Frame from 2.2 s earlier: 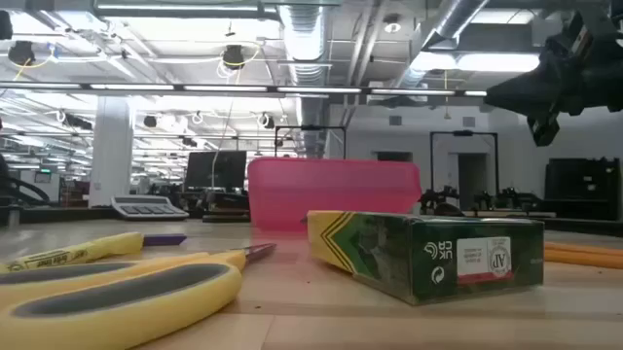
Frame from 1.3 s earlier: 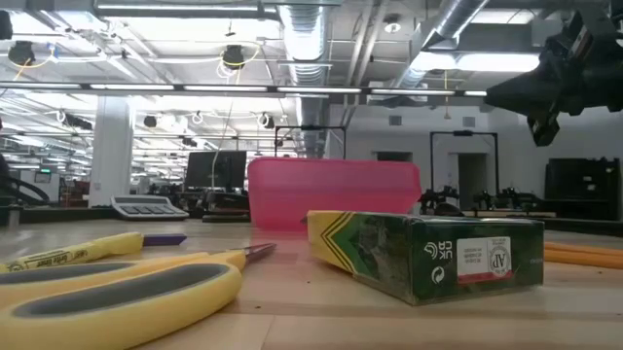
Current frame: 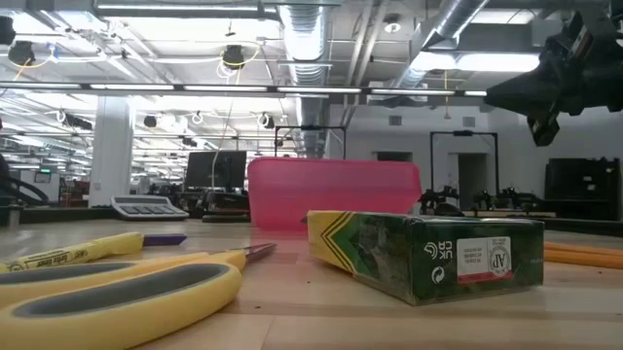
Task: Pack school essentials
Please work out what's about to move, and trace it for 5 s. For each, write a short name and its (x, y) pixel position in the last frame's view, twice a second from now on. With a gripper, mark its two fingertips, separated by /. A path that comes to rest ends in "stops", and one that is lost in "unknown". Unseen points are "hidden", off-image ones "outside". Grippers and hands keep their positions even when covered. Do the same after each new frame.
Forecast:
robot's left gripper: outside outside outside outside outside outside outside outside (168, 22)/outside (168, 27)/outside (161, 28)/outside
robot's right gripper: (487, 97)/(485, 103) (486, 93)/(485, 101) (486, 93)/(485, 101) (486, 92)/(486, 101) (500, 4)/(493, 23) outside/(503, 21) (609, 31)/(610, 71) (621, 72)/(605, 122) outside/(359, 42) (133, 18)/(215, 96) (372, 147)/(444, 170)

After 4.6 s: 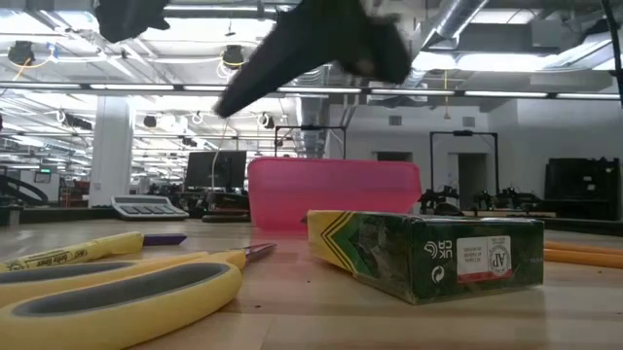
yellow-handled scissors: (122, 292) (122, 292) (122, 292) (122, 292) (122, 292) (124, 292) (177, 306) (206, 310) (226, 311) (238, 312) (238, 312)
yellow and green crayon box: (425, 253) (425, 253) (446, 244) (458, 242) (470, 240) (472, 240) (484, 241) stops
robot's left gripper: (168, 27)/outside (159, 28)/outside (156, 31)/outside (158, 36)/outside (161, 39)/(162, 4) (163, 41)/(165, 7) (162, 40)/(164, 6) (162, 40)/(163, 5) (164, 38)/(166, 4) (165, 39)/(167, 5) (196, 23)/outside
robot's right gripper: (142, 11)/(234, 95) (347, 139)/(424, 167) (368, 236)/(431, 238) (294, 157)/(333, 170) (253, 184)/(268, 187) (243, 239)/(245, 239) (317, 265)/(321, 266) (372, 90)/(377, 102) outside outside/(577, 71) outside

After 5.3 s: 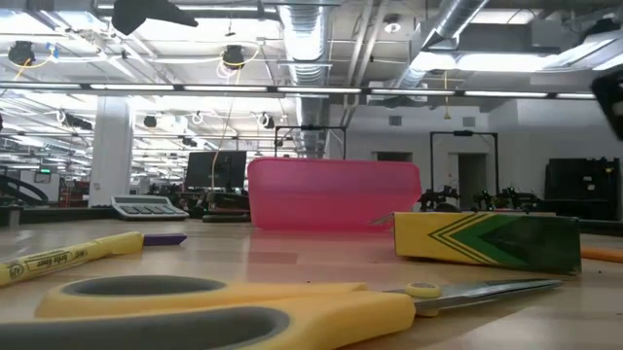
yellow-handled scissors: (238, 312) (238, 312) (221, 311) (197, 310) (204, 311) (210, 312) (211, 312) (204, 310) (201, 309) (197, 295) (233, 242)
yellow and green crayon box: (487, 241) (475, 240) (438, 235) (409, 232) (410, 232) (410, 233) (414, 233) (421, 232) (422, 231) stops
orange pencil: (586, 251) (584, 251) (575, 250) (565, 249) hidden hidden hidden (565, 249) hidden hidden (565, 249)
orange pencil: (590, 254) (588, 254) (579, 253) (568, 251) hidden hidden hidden (568, 251) hidden hidden (568, 251)
robot's right gripper: outside outside/(611, 245) (523, 290)/(453, 270) (501, 205)/(429, 206) (465, 287)/(403, 269) outside/(471, 326) (460, 307)/(407, 283) (494, 129)/(414, 140) (463, 328)/(379, 287) outside (402, 299)/(392, 296)

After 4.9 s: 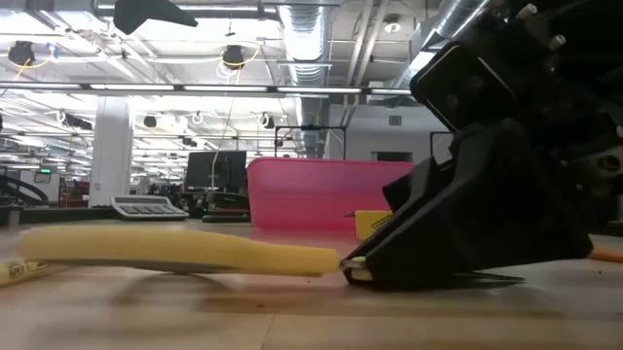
yellow-handled scissors: (214, 256) (293, 178) (313, 85) hidden hidden hidden hidden hidden hidden hidden hidden
yellow and green crayon box: (422, 231) (439, 229) stops
pink plastic pencil case: (333, 194) (333, 194) (333, 195) (334, 196) (334, 202) (333, 212) stops
robot's right gripper: (404, 329)/(393, 324) (367, 134)/(362, 138) (361, 81)/(360, 83) (352, 155)/(350, 157) (348, 182)/(346, 185) (351, 202)/(347, 207) (386, 105)/(378, 122) (509, 140)/(487, 166) (456, 130)/(434, 139) (359, 183)/(367, 166) (352, 191)/(368, 163)

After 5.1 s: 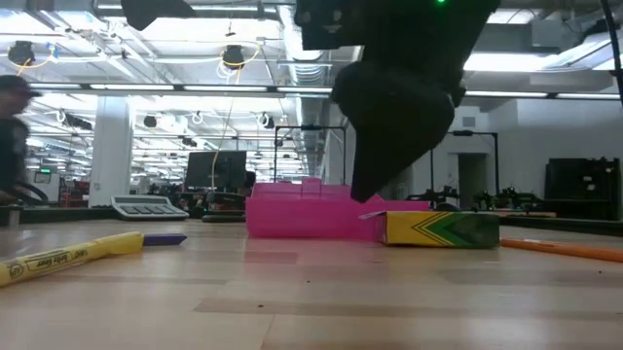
orange pencil: (565, 249) (565, 249) (565, 249) (565, 249) (565, 249) (565, 247) (569, 233) (584, 204) (535, 74) (404, 89) (355, 178)
orange pencil: (568, 251) (568, 251) (568, 251) (568, 251) (568, 251) (568, 249) (578, 250) (596, 253) stops
robot's left gripper: (194, 13)/outside (182, 17)/outside (187, 24)/outside (188, 27)/outside (188, 27)/outside (189, 29)/(192, 1) (189, 29)/(192, 1) (190, 29)/(191, 2) (190, 28)/(191, 2) (190, 29)/(191, 2) (189, 33)/(195, 8)
robot's right gripper: (355, 196)/(371, 168) (449, 74)/(471, 87) outside outside outside outside outside outside (522, 68)/(523, 69) (404, 95)/(404, 95) (373, 178)/(372, 178)

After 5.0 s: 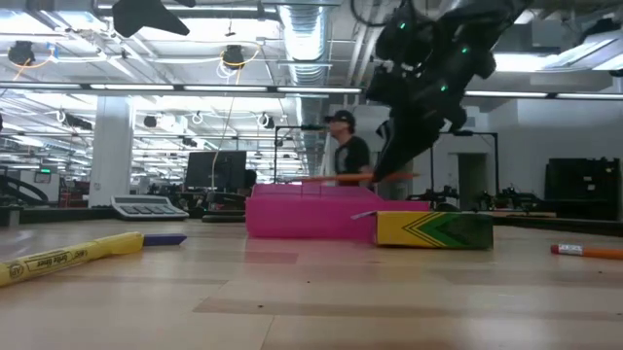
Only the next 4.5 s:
orange pencil: (355, 178) (332, 190) (323, 194) (325, 188) (324, 187) hidden hidden hidden hidden hidden
robot's right gripper: (373, 178)/(372, 178) (341, 190)/(341, 191) (343, 195)/(343, 195) (343, 190)/(343, 191) (342, 190)/(341, 190) (379, 147)/(377, 152) (603, 121)/(594, 143) outside outside outside

